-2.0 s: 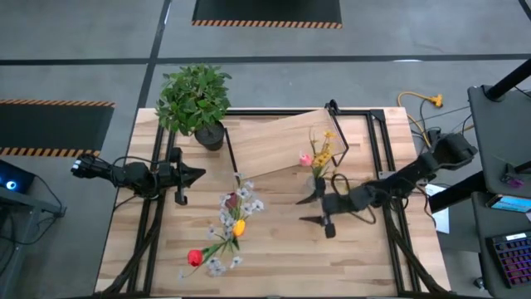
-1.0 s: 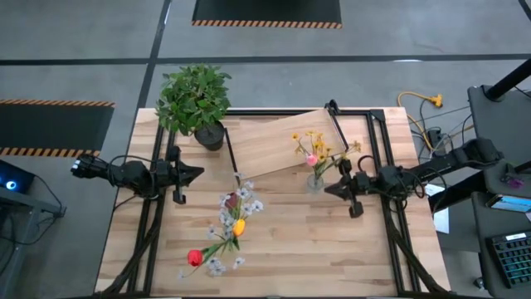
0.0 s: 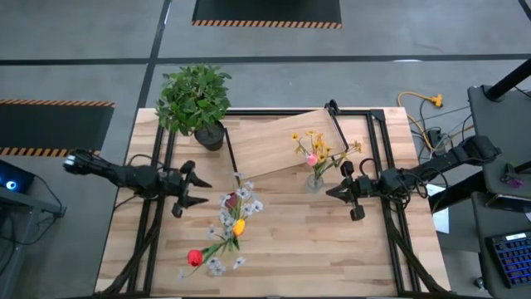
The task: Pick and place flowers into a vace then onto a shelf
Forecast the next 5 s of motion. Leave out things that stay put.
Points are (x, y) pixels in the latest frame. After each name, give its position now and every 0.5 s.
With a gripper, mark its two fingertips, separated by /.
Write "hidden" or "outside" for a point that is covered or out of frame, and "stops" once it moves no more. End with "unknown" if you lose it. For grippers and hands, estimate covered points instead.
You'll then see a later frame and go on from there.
glass vase with tulips and pale blue flowers: (227, 230) (227, 230) (227, 230) (227, 230) (227, 230) (227, 231) (227, 231) (229, 229) (239, 219) (256, 201) (255, 158)
robot's left gripper: (211, 187)/(208, 199) (213, 209)/(208, 219) (217, 220)/(211, 231) (222, 225)/(216, 235) (230, 236)/(223, 246) (234, 238)/(226, 249) (235, 238)/(228, 249) (240, 240)/(234, 251) (247, 238)/(242, 247) (262, 203)/(263, 214) (263, 156)/(267, 165)

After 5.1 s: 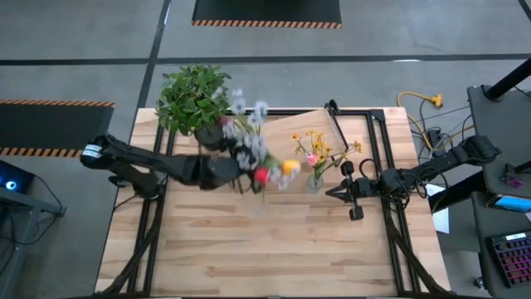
glass vase with tulips and pale blue flowers: (253, 148) (251, 120) stops
robot's left gripper: (262, 148)/(267, 156) (252, 128)/(259, 134) (252, 130)/(260, 137) (244, 126)/(255, 138) (232, 145)/(240, 160) (224, 178)/(222, 195) (211, 185)/(211, 189) (209, 184)/(209, 184) stops
robot's right gripper: (325, 193)/(325, 193) (325, 193)/(325, 193) (325, 193)/(325, 193) (325, 193)/(325, 193) (325, 193)/(325, 193) (325, 194)/(325, 194) (326, 196)/(324, 189) (322, 209)/(321, 198) (318, 205)/(322, 196) (315, 193)/(326, 180) (313, 185)/(323, 175)

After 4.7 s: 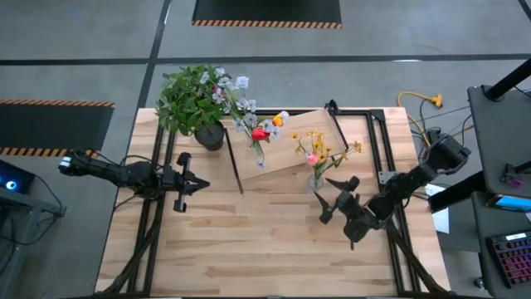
glass vase with pink tulip and yellow flowers: (318, 162) (319, 160) (320, 159) (319, 159) (314, 161) (310, 163) (312, 148) (318, 122) (319, 109) (316, 106) (314, 107)
robot's right gripper: (314, 191)/(324, 179) (313, 180)/(323, 172) (312, 177)/(323, 169) (312, 171)/(323, 164) (315, 169)/(320, 166) (306, 177)/(310, 174) (310, 170)/(314, 165) (314, 138)/(319, 134) (310, 125)/(315, 122) (306, 127)/(312, 123) (308, 135)/(317, 127)

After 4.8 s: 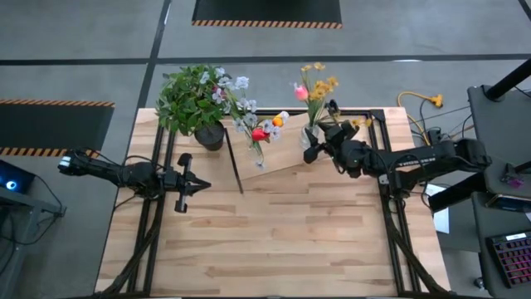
robot's left gripper: (211, 185)/(211, 185) (210, 184)/(210, 184) (210, 184)/(210, 184) (210, 184)/(210, 184) (212, 177)/(212, 177) (213, 171)/(213, 171) (213, 173)/(213, 173) (207, 173)/(207, 173) (209, 174)/(209, 174) (212, 176)/(212, 176) (213, 178)/(213, 178)
robot's right gripper: (305, 128)/(314, 122) (311, 178)/(315, 167) (325, 208)/(325, 208) (325, 185)/(325, 185) (330, 175)/(330, 175) (334, 171)/(334, 171) stops

